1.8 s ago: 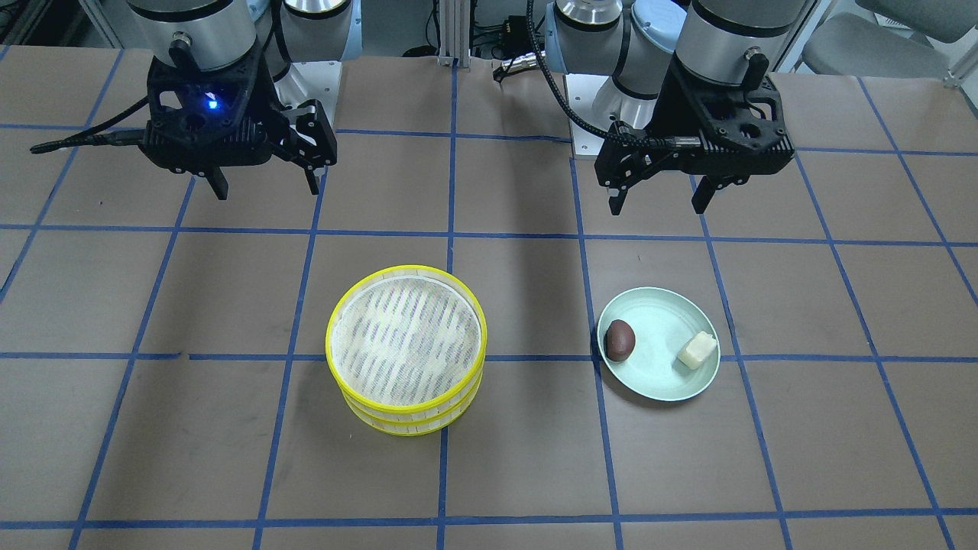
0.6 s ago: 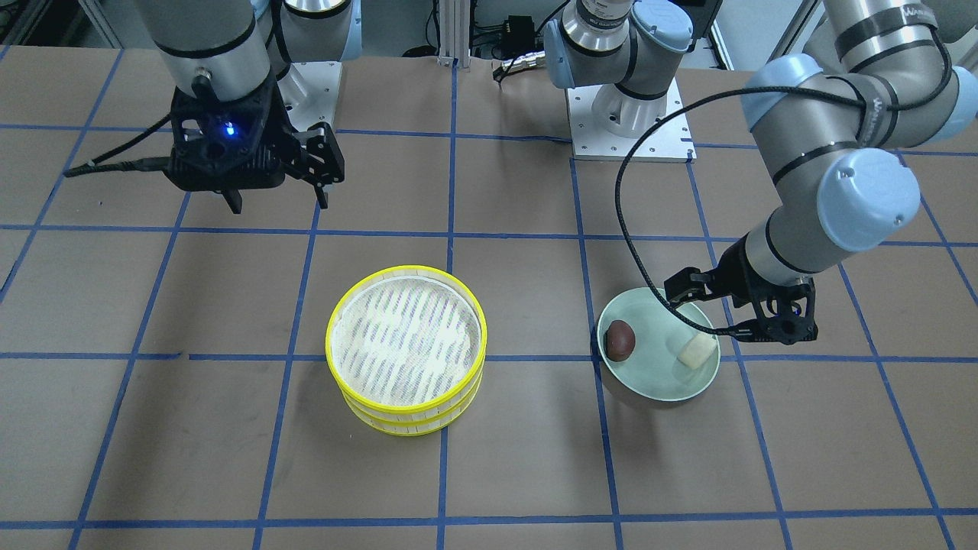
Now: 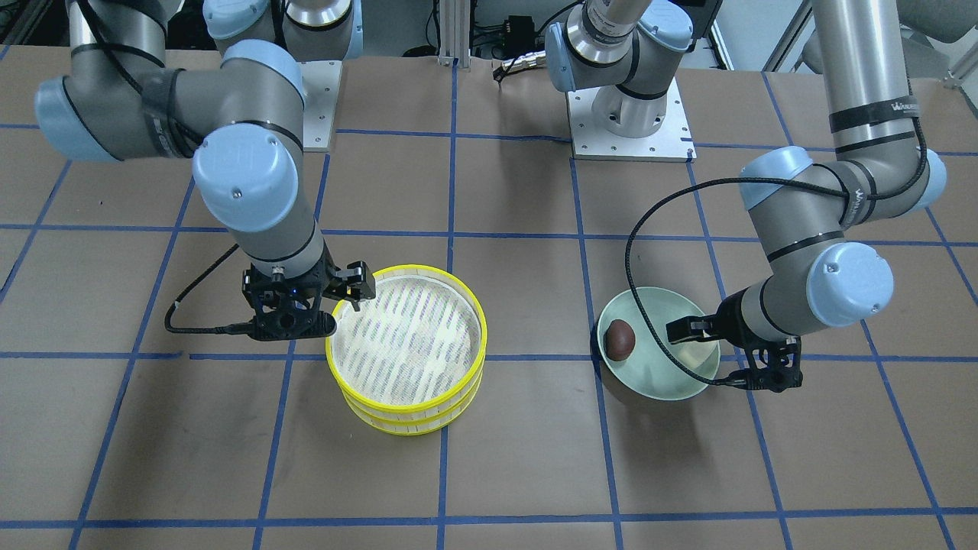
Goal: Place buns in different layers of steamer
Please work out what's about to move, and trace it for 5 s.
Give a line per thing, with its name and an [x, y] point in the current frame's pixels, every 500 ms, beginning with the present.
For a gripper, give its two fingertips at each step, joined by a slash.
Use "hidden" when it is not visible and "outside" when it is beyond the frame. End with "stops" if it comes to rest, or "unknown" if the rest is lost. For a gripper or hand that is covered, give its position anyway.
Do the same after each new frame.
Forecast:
yellow-rimmed steamer tray: [406, 344] [406, 337] [404, 330] [386, 321] [316, 313] [241, 304] [166, 295] [158, 293] [176, 293] [264, 302] [352, 310]
cream-white bun: [697, 350] [697, 352] [697, 354] [697, 356] hidden hidden hidden hidden [416, 345] hidden hidden
robot's left gripper: [724, 335]/[673, 338] [728, 347]/[677, 349] [714, 354]/[685, 354] [699, 355]/[696, 355] [703, 340]/[700, 340] [573, 321]/[570, 321] [447, 308]/[444, 308] [422, 324]/[419, 325] [433, 322]/[403, 328] [483, 314]/[420, 321] [612, 323]/[547, 327]
robot's right gripper: [353, 302]/[288, 307] [353, 327]/[306, 330] [329, 331]/[323, 331] [308, 324]/[301, 324] [219, 322]/[212, 322] [100, 313]/[92, 314] [69, 308]/[62, 310] [75, 307]/[68, 309] [79, 305]/[72, 307] [119, 304]/[111, 305] [253, 306]/[246, 306]

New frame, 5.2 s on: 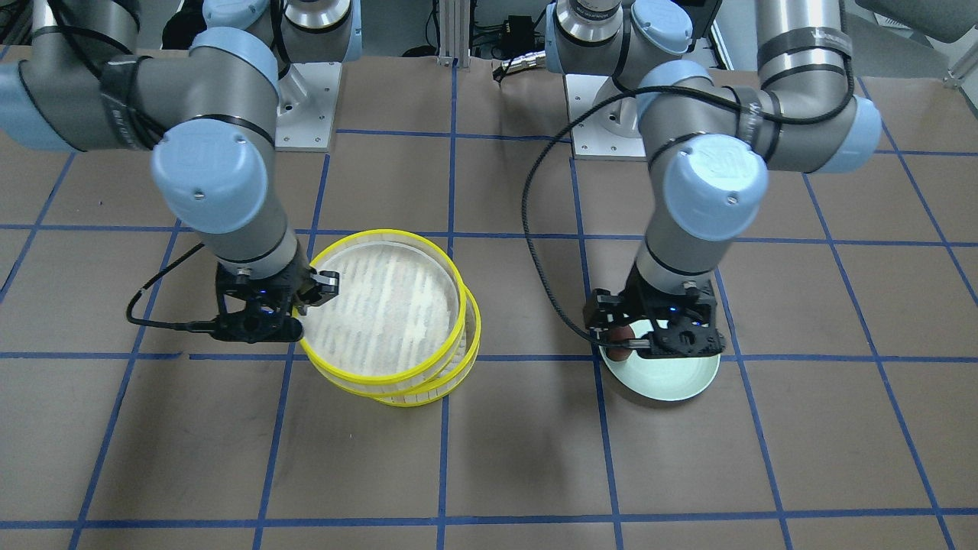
yellow-rimmed steamer tray: [384, 313] [393, 313] [402, 313] stops
dark brown bun: [619, 339] [619, 339] [619, 339] [619, 339] hidden hidden hidden hidden [442, 296] [420, 298] [418, 296]
robot's left gripper: [660, 331]/[597, 334] [681, 334]/[627, 337] [661, 344]/[611, 347] [640, 350]/[617, 351] [628, 352]/[625, 352] [633, 333]/[629, 333] [579, 304]/[576, 304] [481, 296]/[477, 297] [426, 302]/[422, 303] [447, 293]/[409, 302] [530, 282]/[462, 286]
robot's right gripper: [296, 307]/[289, 307] [340, 311]/[334, 311] [338, 314]/[332, 314] [332, 311]/[326, 311] [332, 310]/[326, 310] [333, 310]/[321, 310] [354, 297]/[286, 298] [328, 215]/[246, 216] [278, 196]/[192, 198] [283, 180]/[201, 183] [284, 178]/[201, 181]

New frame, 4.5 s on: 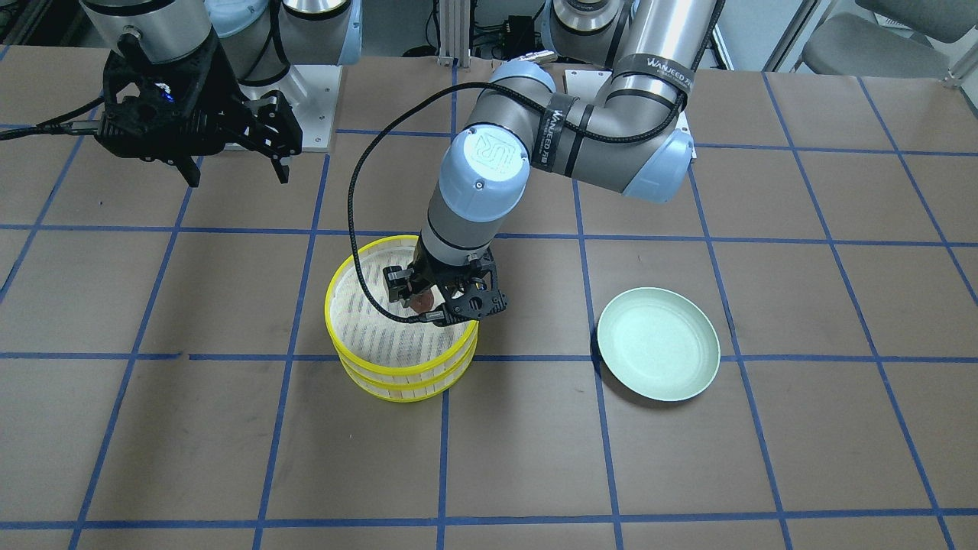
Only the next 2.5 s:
robot's left gripper: [445, 293]/[408, 302] [524, 283]/[457, 287] [665, 254]/[590, 251] [724, 224]/[645, 222] stops

